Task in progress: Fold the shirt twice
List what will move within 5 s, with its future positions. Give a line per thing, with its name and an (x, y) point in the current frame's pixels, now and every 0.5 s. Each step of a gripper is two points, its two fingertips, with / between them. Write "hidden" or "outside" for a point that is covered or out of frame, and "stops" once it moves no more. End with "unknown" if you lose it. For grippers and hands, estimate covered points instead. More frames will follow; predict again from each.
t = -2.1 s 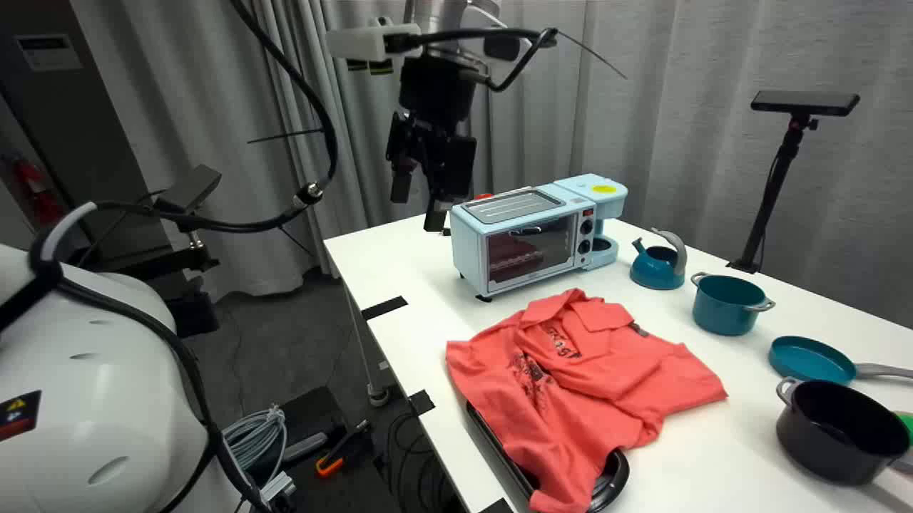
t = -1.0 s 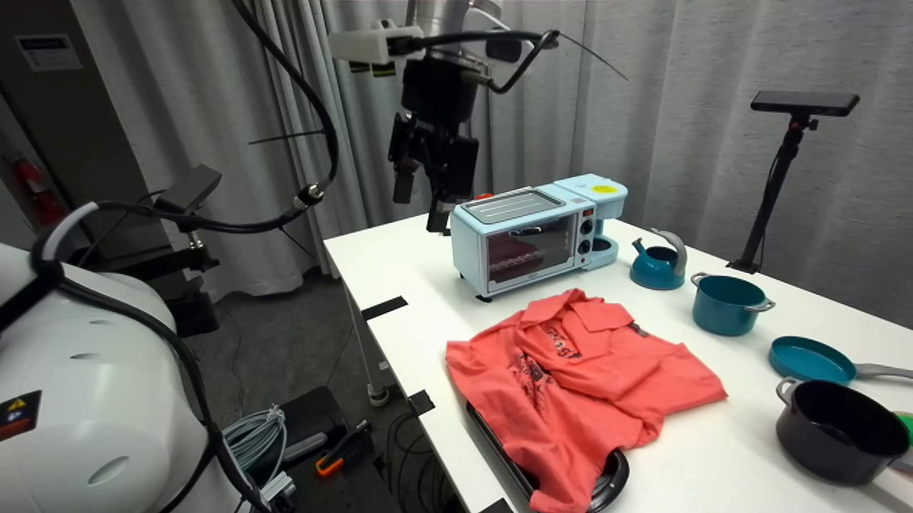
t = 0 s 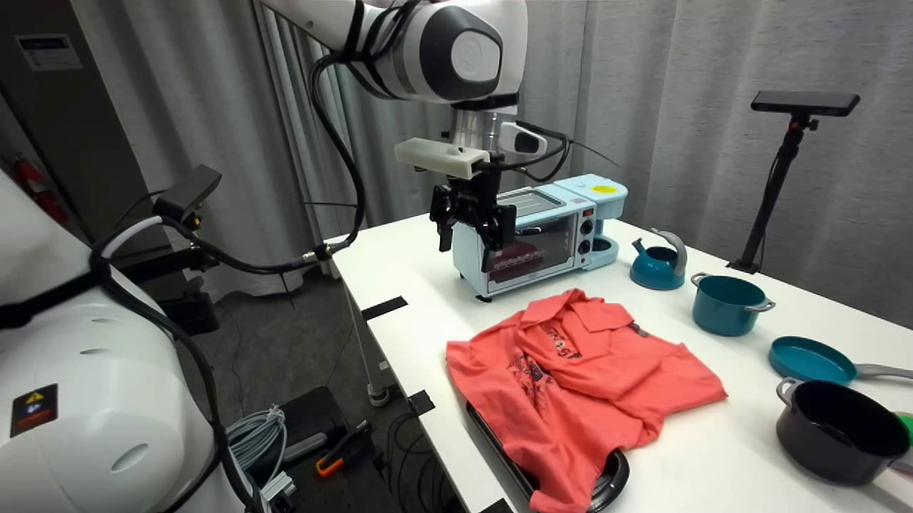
coral red shirt: (576, 382) (576, 382) (576, 382) (575, 382) (574, 382) (574, 382) (576, 382) (580, 371) (588, 355) (597, 349) (598, 353)
gripper: (487, 269)/(448, 251) (490, 272)/(451, 254) (494, 302)/(454, 284) (478, 340)/(439, 324) (472, 363)/(433, 351) (463, 360)/(439, 354) (459, 341)/(456, 340) (487, 287)/(484, 286) (534, 247)/(531, 247) (590, 239)/(585, 239) (627, 227)/(597, 229)

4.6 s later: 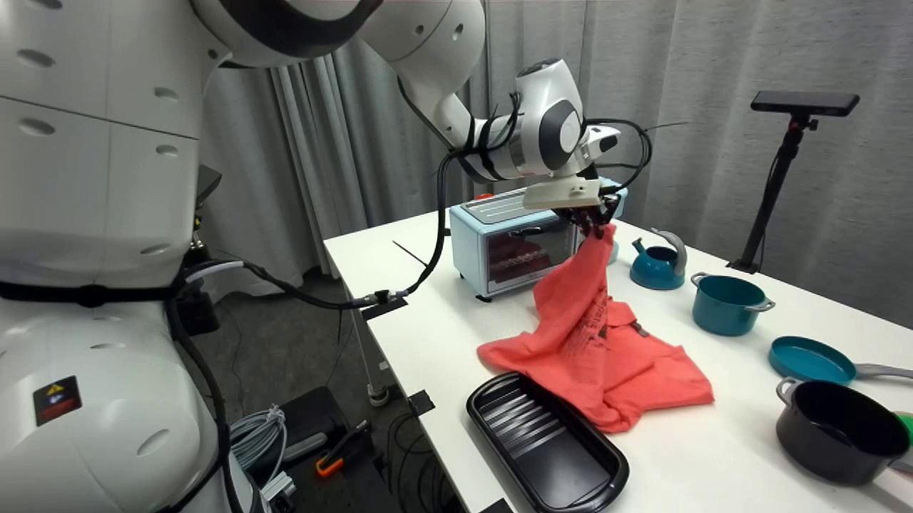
coral red shirt: (599, 349) (598, 354) (598, 358) (598, 358) (598, 358) (598, 358) (598, 358) (598, 357) (603, 356) (613, 354) (622, 349)
gripper: (601, 235)/(591, 235) (623, 235)/(589, 236) (588, 276)/(549, 272) (540, 313)/(503, 304) (509, 351)/(472, 340) (508, 351)/(486, 344) (499, 353)/(498, 353) (496, 354)/(496, 354) (506, 316)/(505, 316) (569, 275)/(568, 274) (654, 257)/(653, 257)

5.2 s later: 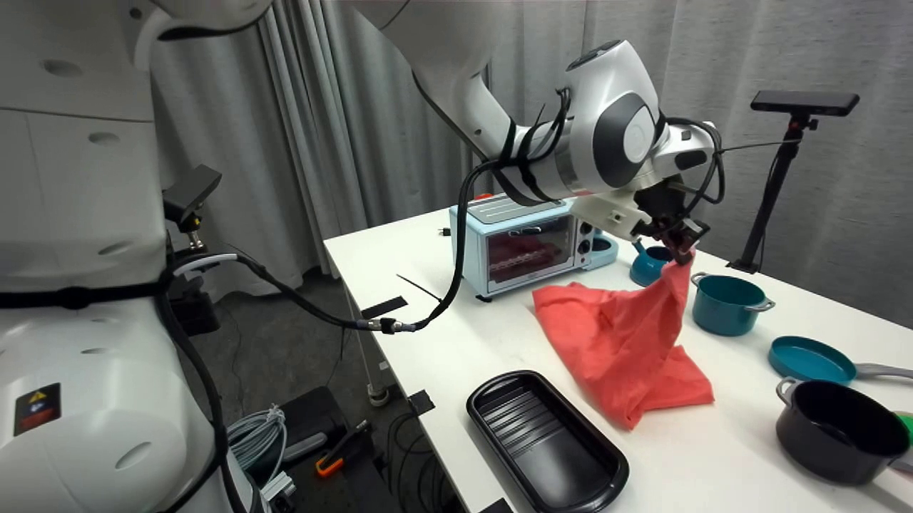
gripper: (684, 260)/(683, 260) (712, 264)/(691, 253) (670, 248)/(637, 225) (633, 235)/(603, 211) (634, 242)/(604, 218) (622, 278)/(594, 254) (599, 293)/(570, 272) (584, 297)/(554, 280) (581, 299)/(550, 284) (585, 289)/(553, 276) (593, 289)/(561, 275)

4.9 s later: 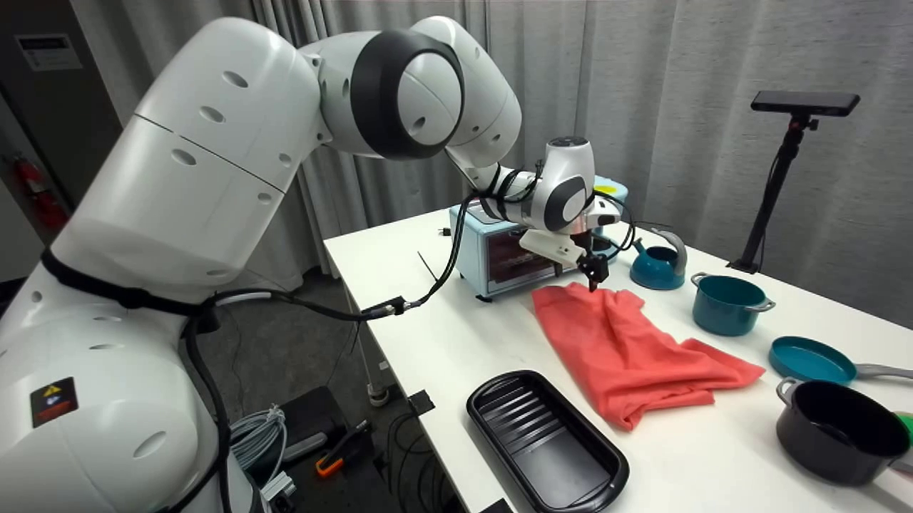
coral red shirt: (631, 355) (631, 355) (631, 355) (631, 355) (632, 355) (620, 341) (613, 329) (622, 329) (627, 341) (631, 351) (631, 351)
gripper: (592, 289)/(560, 275) (595, 288)/(563, 275) (586, 295)/(555, 282) (573, 309)/(548, 297) (573, 308)/(566, 304) (570, 283)/(567, 282) (581, 268)/(578, 266) (614, 268)/(611, 266) (630, 318)/(626, 315) (634, 343)/(610, 327) (646, 322)/(606, 298)

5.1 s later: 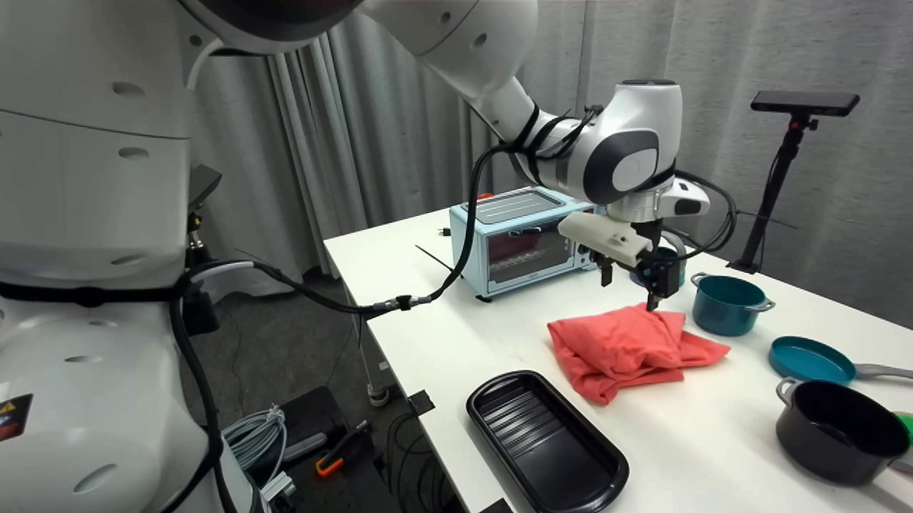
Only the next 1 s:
gripper: (651, 309)/(609, 286) (670, 244)/(622, 229) (671, 212)/(619, 199)

